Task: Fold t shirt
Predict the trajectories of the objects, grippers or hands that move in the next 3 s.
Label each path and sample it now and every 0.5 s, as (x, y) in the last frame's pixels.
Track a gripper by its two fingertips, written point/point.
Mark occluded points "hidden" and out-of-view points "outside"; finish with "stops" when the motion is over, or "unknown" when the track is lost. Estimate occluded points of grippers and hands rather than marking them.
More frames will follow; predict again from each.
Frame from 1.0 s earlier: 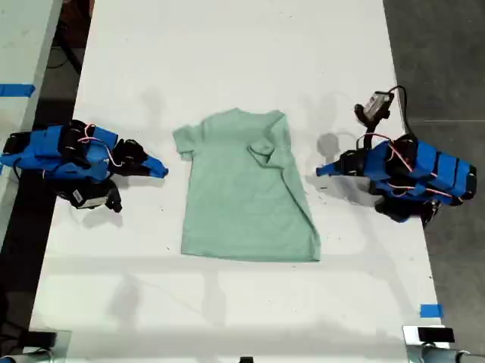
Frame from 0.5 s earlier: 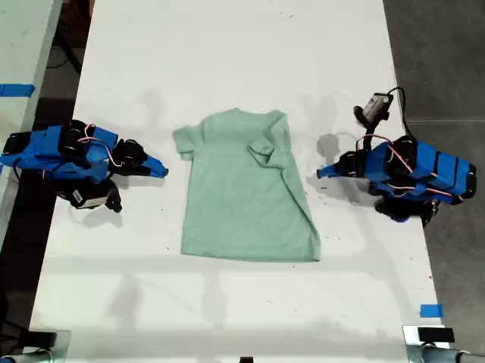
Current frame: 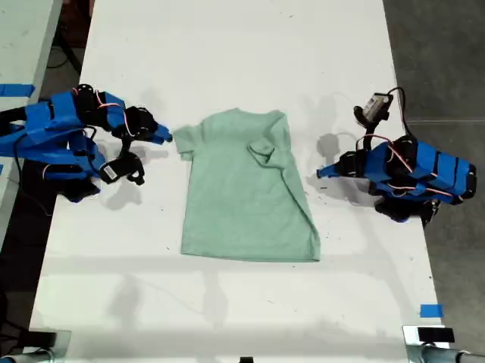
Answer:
robot's left gripper: (167, 139)/(170, 138) (173, 132)/(189, 131) (182, 135)/(183, 135) (188, 117)/(188, 117) (245, 136)/(253, 137) (206, 109)/(219, 108) (164, 170)/(171, 166)

